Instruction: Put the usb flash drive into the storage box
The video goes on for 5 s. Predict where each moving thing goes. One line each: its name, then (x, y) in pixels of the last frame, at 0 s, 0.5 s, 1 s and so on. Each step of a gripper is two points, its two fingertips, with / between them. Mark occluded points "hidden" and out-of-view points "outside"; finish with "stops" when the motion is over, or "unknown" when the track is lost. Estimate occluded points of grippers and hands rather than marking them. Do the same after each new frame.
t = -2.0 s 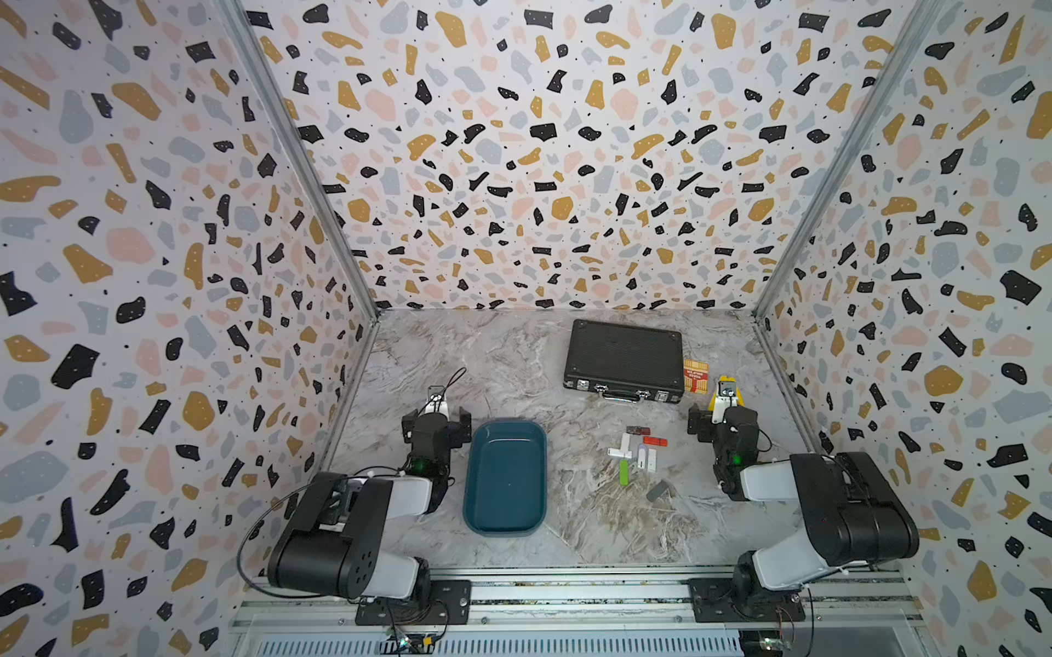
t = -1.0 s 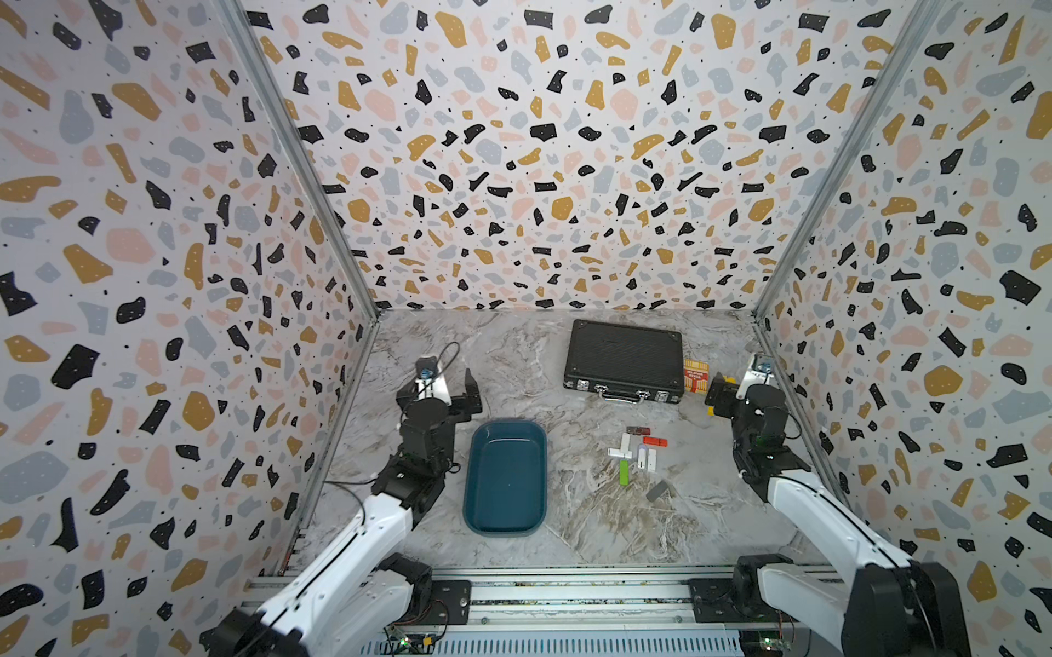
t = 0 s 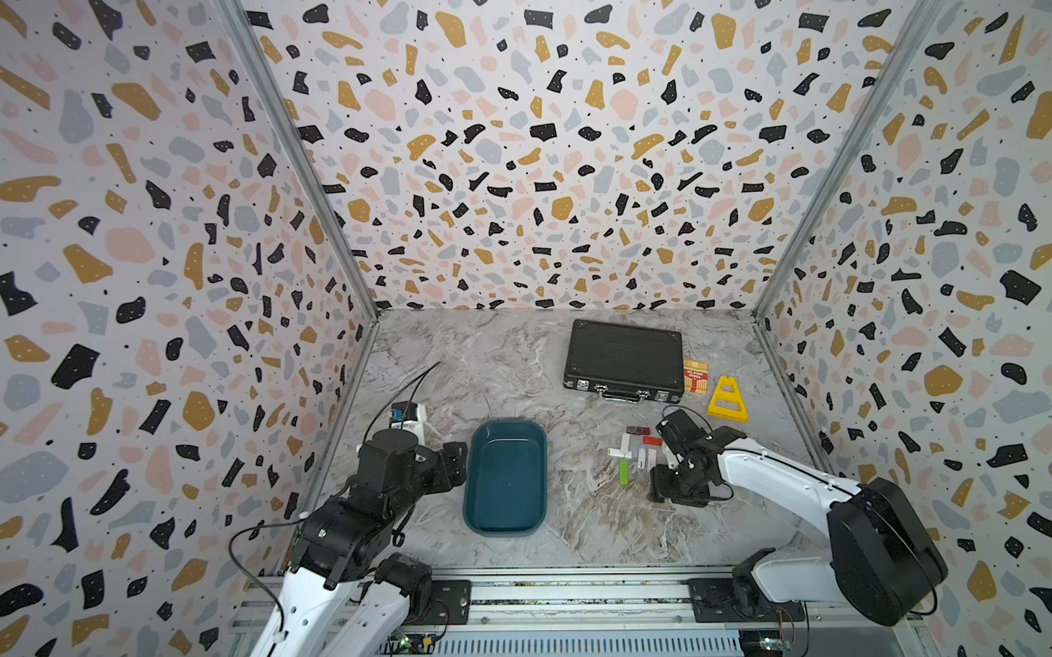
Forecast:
grey flash drive: (658, 489) hidden hidden (656, 491) (653, 491) (656, 494) (649, 478) (549, 466) (519, 470) (519, 470) hidden
robot's left gripper: (428, 453)/(466, 446) (433, 453)/(469, 448) (433, 453)/(468, 448) (433, 454)/(469, 448) (434, 454)/(469, 449) (434, 454)/(470, 449) (421, 457)/(468, 448) (429, 457)/(472, 450) (438, 460)/(479, 457) (486, 460)/(520, 466) (595, 473)/(625, 484)
robot's right gripper: (651, 499)/(677, 501) (646, 498)/(672, 501) (643, 488)/(672, 491) (644, 487)/(670, 493) (643, 487)/(668, 495) (652, 490)/(659, 492) (645, 472)/(652, 473) (534, 449)/(541, 448) (511, 463)/(524, 461) (632, 391)/(650, 394) (690, 449)/(705, 457)

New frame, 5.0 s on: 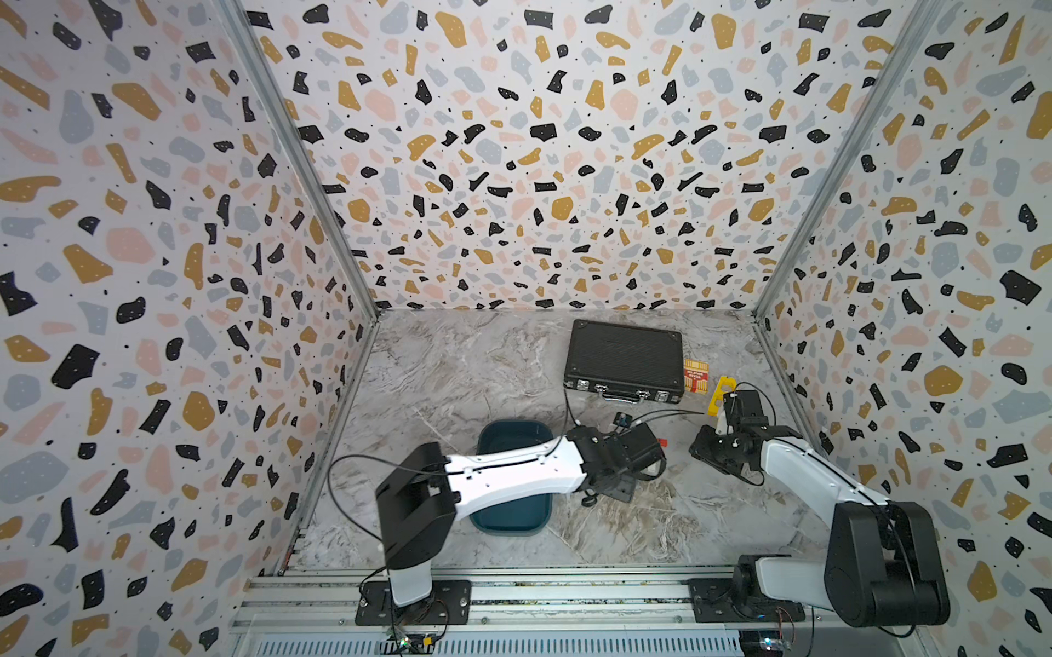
white flash drive: hidden hidden hidden hidden (651, 460) (651, 460) (651, 460) (651, 460) (647, 457) (582, 447) (521, 466)
robot's left gripper: (595, 473)/(625, 484) (618, 479)/(642, 488) (614, 472)/(626, 477) (618, 472)/(624, 475) (508, 437)/(515, 437) (491, 469)/(502, 469) (485, 455)/(512, 454) (473, 460)/(502, 460) (466, 464)/(496, 464) (445, 471)/(475, 470) (444, 473)/(475, 471)
robot's right gripper: (690, 449)/(705, 457) (691, 452)/(706, 460) (689, 452)/(704, 460) (684, 452)/(698, 460) (660, 450)/(675, 456) (651, 458)/(667, 461) (646, 456)/(663, 458) (648, 460)/(663, 461) (650, 458)/(658, 458) (567, 439)/(573, 437) (513, 463)/(520, 462)

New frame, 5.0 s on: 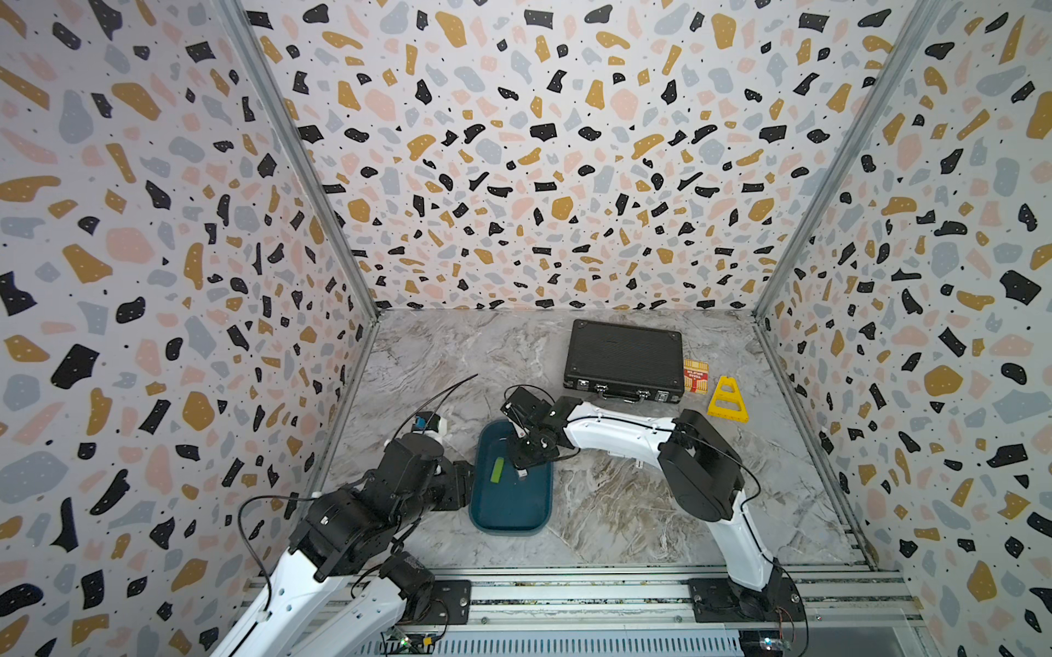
white flash drive: hidden hidden hidden (625, 443) (625, 443) hidden hidden hidden hidden hidden (516, 450)
robot's left gripper: (444, 473)/(475, 471) (446, 472)/(476, 471) (446, 473)/(477, 471) (470, 472)/(498, 473) (576, 453)/(601, 465) (619, 440)/(641, 450) (619, 442)/(635, 450) (621, 443)/(628, 447) (545, 414)/(553, 416) (507, 436)/(515, 437) (505, 438)/(523, 439)
robot's right gripper: (513, 463)/(520, 461) (512, 460)/(519, 459) (516, 460)/(533, 455) (588, 406)/(608, 404) (683, 456)/(702, 462) (688, 456)/(705, 463) (687, 455)/(704, 462) (687, 455)/(703, 462) (683, 458)/(698, 464) (677, 458)/(693, 465) (658, 463)/(675, 467)

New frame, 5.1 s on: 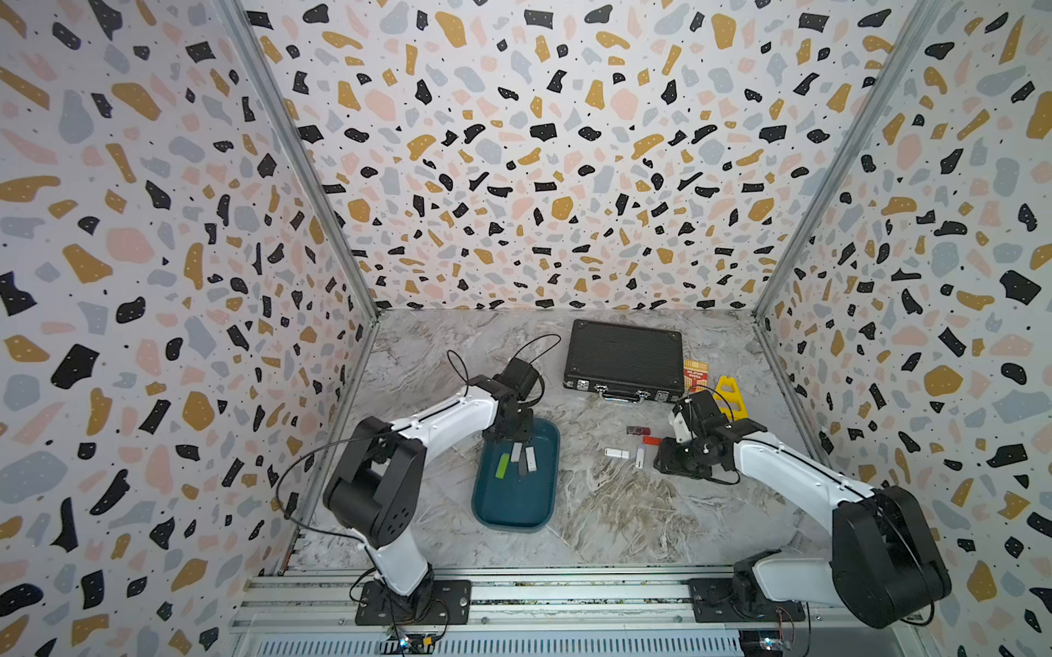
white flash drive: (641, 458) (641, 458) (641, 458) (640, 458) (576, 453) hidden (515, 489) stops
robot's left gripper: (505, 435)/(524, 435) (481, 442)/(505, 442) (468, 455)/(494, 455) (467, 457)/(493, 458) (452, 453)/(479, 453) (441, 450)/(469, 449) (450, 452)/(477, 452) (573, 442)/(595, 458) (613, 440)/(628, 461) (616, 438)/(627, 459) (612, 448)/(620, 464)
robot's right gripper: (654, 465)/(671, 468) (639, 462)/(657, 463) (634, 458)/(652, 459) (639, 459)/(646, 459) (581, 441)/(588, 440) (511, 484)/(519, 483) (528, 467)/(544, 463) (669, 447)/(687, 451) (677, 466)/(695, 472) stops

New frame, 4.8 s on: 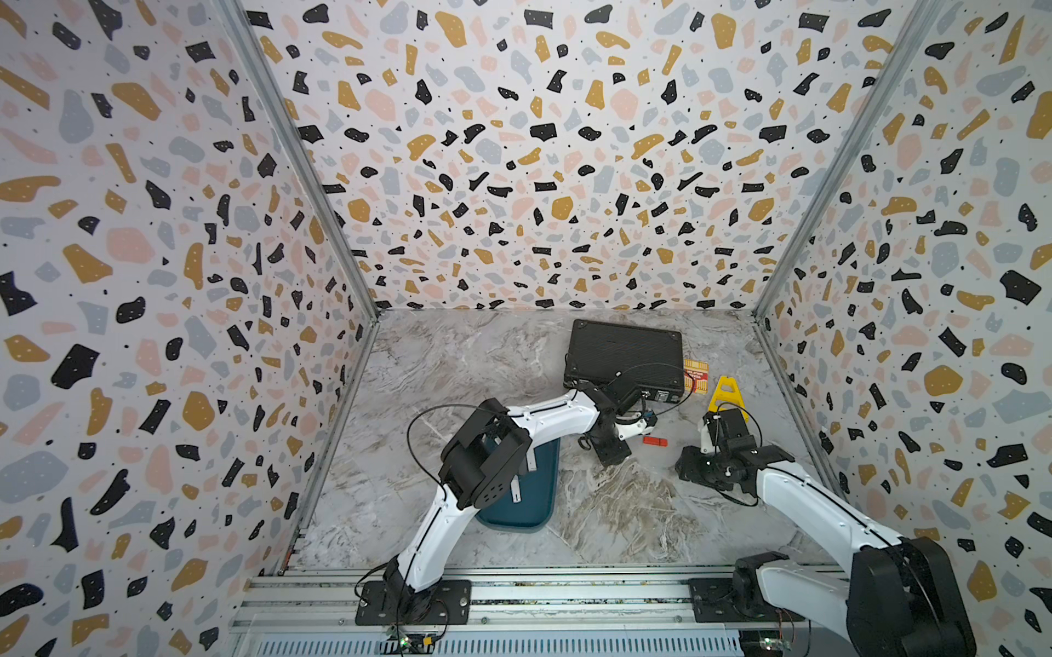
red flash drive: (654, 442) (654, 442) (654, 442) (654, 442) (654, 442) (654, 442) (653, 444) (652, 446) (650, 447) (628, 440) hidden
robot's left gripper: (611, 446)/(621, 465) (614, 450)/(618, 457) (601, 439)/(606, 444) (508, 476)/(515, 478) (500, 475)/(520, 479) (469, 468)/(497, 473) (469, 473)/(497, 479) (472, 472)/(500, 478) (473, 473)/(500, 479) (473, 473)/(500, 479) (462, 468)/(490, 472)
robot's right gripper: (676, 467)/(695, 473) (675, 468)/(695, 474) (675, 468)/(694, 474) (674, 470)/(693, 476) (671, 464)/(693, 471) (656, 430)/(677, 435) (643, 429)/(661, 434) (641, 451)/(657, 454) (644, 450)/(655, 450) (642, 444)/(648, 444) (533, 470)/(539, 467)

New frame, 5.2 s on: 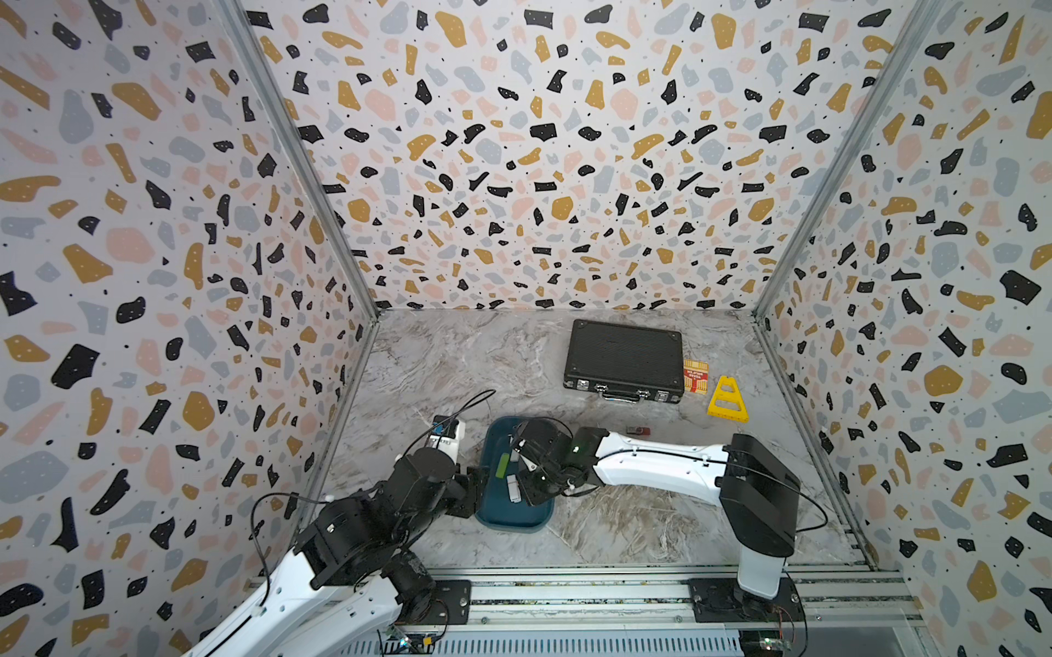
dark red swivel flash drive: (638, 430) (638, 430) (638, 430) (638, 430) hidden hidden hidden hidden (531, 473) stops
robot's left gripper: (461, 467)/(489, 472) (462, 467)/(490, 472) (552, 442)/(575, 457) (622, 428)/(637, 447) (630, 427)/(642, 446) (636, 432)/(642, 441) (622, 434)/(626, 438) (514, 462)/(521, 464) (511, 464)/(532, 469) (456, 419)/(484, 419) (413, 437)/(441, 435)
robot's right gripper: (524, 492)/(531, 489) (535, 477)/(550, 471) (676, 447)/(696, 452) (689, 459)/(708, 468) (685, 460)/(704, 468) (684, 460)/(702, 469) (684, 460)/(702, 469) (684, 459)/(702, 468) (684, 458)/(702, 467) (691, 433)/(710, 441) (712, 428)/(742, 434)

